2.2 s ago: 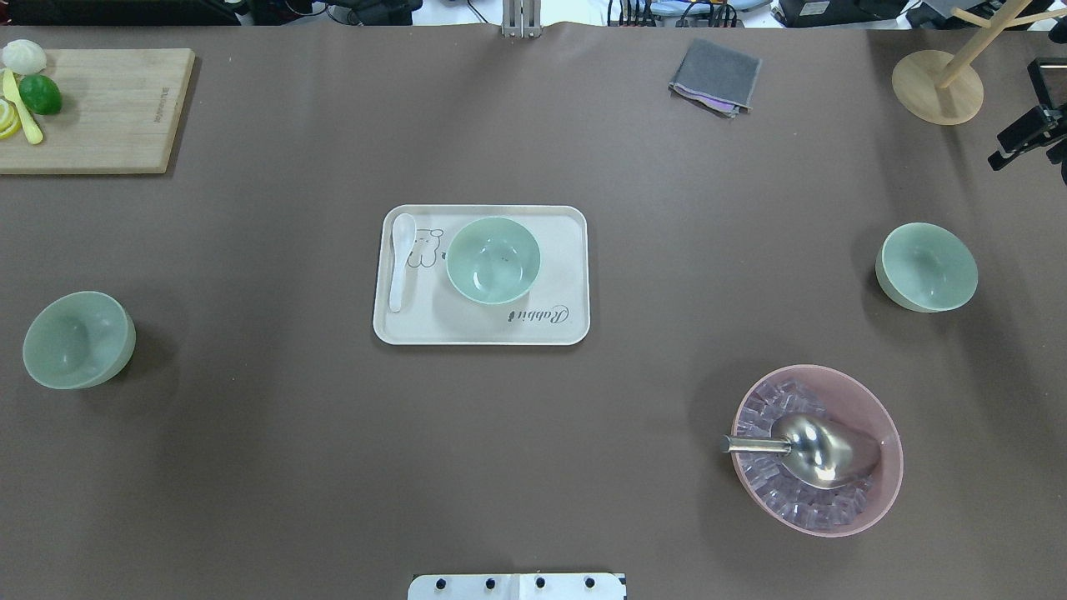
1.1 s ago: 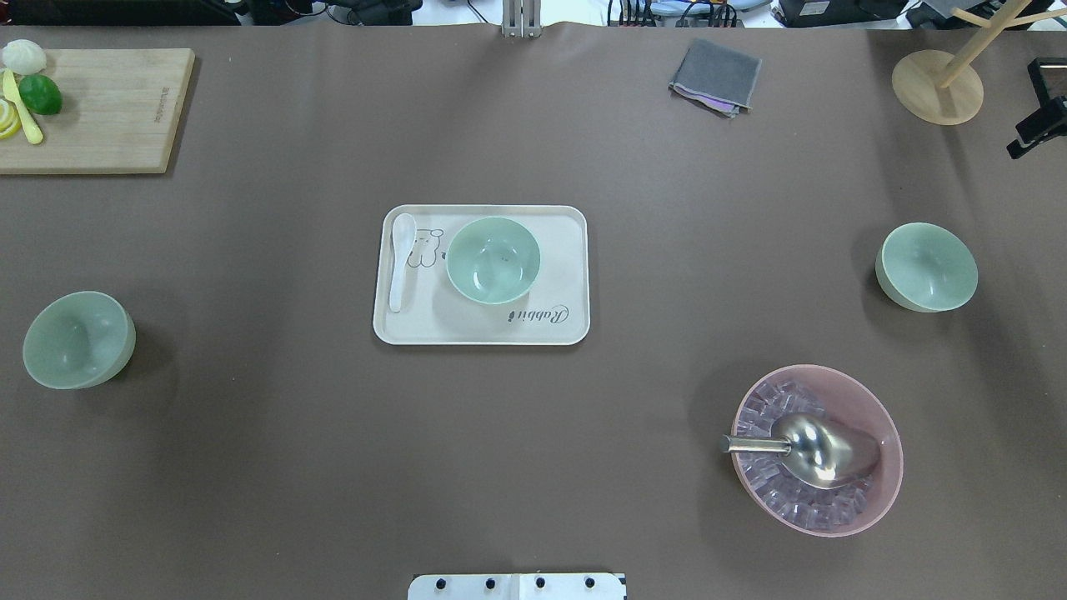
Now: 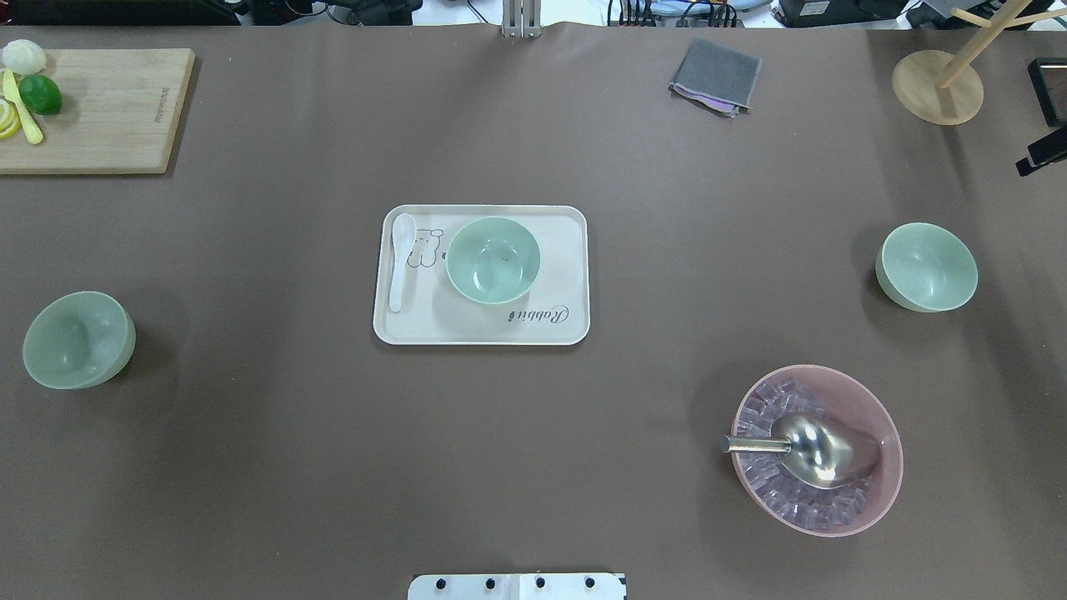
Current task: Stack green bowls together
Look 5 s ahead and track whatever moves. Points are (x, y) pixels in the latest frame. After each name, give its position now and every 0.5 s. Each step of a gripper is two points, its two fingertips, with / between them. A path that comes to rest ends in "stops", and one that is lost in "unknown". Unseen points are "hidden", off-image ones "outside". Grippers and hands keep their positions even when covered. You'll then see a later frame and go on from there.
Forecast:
green bowl: (927, 267) (927, 267) (927, 267) (927, 267) (923, 264) (890, 245) (789, 170) (691, 165) (604, 186) (533, 213) (496, 241)
green bowl: (78, 340) (78, 340) (78, 340) (78, 340) (78, 340) (78, 340) (78, 340) (78, 340) (117, 319) (196, 265) (288, 197)
robot's left gripper: outside outside outside outside outside outside (4, 283)/(60, 283) (29, 315)/(74, 318) (70, 324)/(76, 324) (165, 273)/(167, 273) (248, 209)/(250, 208)
robot's right gripper: (1022, 170)/outside (977, 171)/(1034, 166) (930, 199)/(986, 198) (938, 256)/(990, 254) (936, 274)/(972, 272) (930, 243)/(933, 243) (833, 173)/(835, 174) (736, 179)/(739, 179) (650, 198)/(652, 199) (576, 230)/(578, 231) (539, 255)/(541, 256)

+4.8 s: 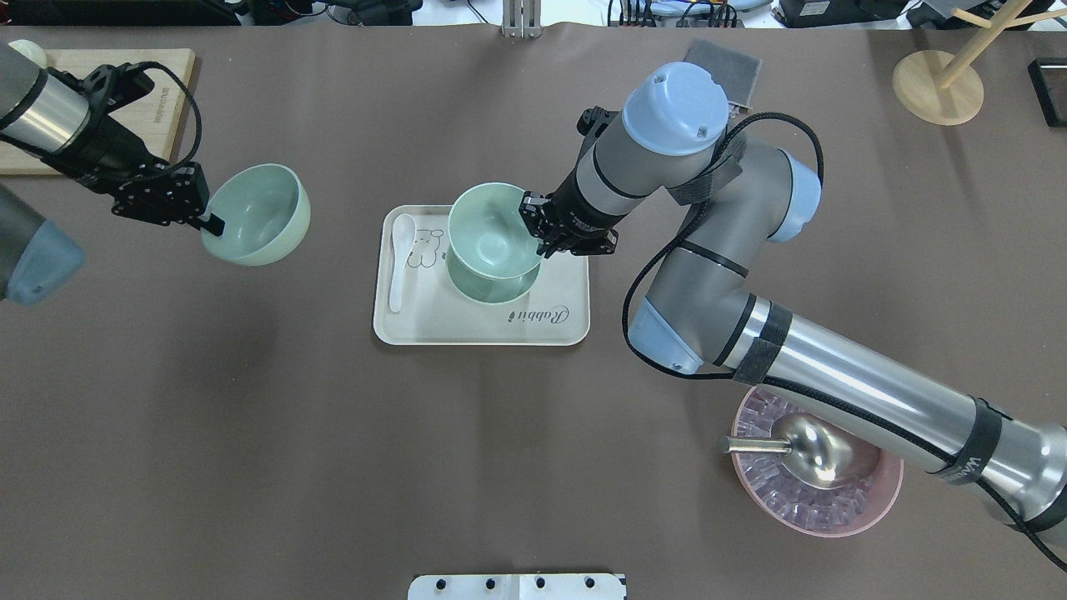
green bowl: (497, 232) (493, 255) stops
green bowl: (255, 215) (355, 171) (443, 187) (482, 217) (491, 237) (495, 247) stops
robot's left gripper: (221, 229)/(224, 228) (318, 191)/(321, 190) (402, 210)/(405, 209) (452, 225)/(460, 223) (392, 203)/(442, 182) (249, 167)/(298, 144) (42, 171)/(93, 171) outside outside outside outside
robot's right gripper: (545, 249)/(547, 250) (531, 251)/(550, 260) (620, 168)/(671, 199) (713, 136)/(764, 169) (739, 125)/(790, 158) (815, 114)/(865, 141) (939, 116)/(994, 120) (1023, 129)/outside (1043, 141)/outside (1048, 150)/outside (1058, 166)/outside

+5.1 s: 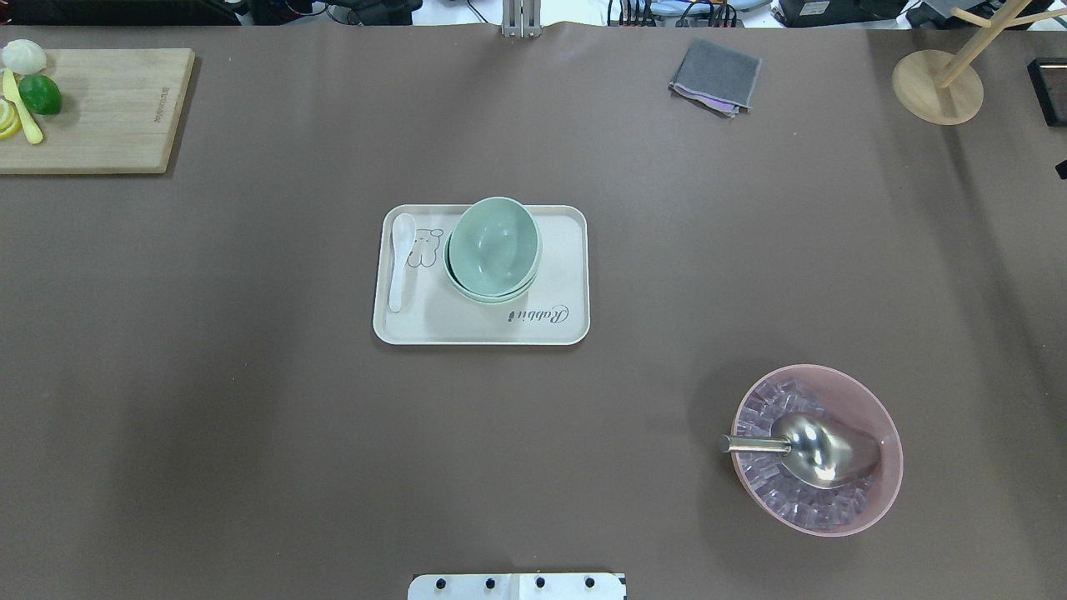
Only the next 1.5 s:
robot's right gripper: (1063, 173)/outside (1065, 188)/outside outside outside

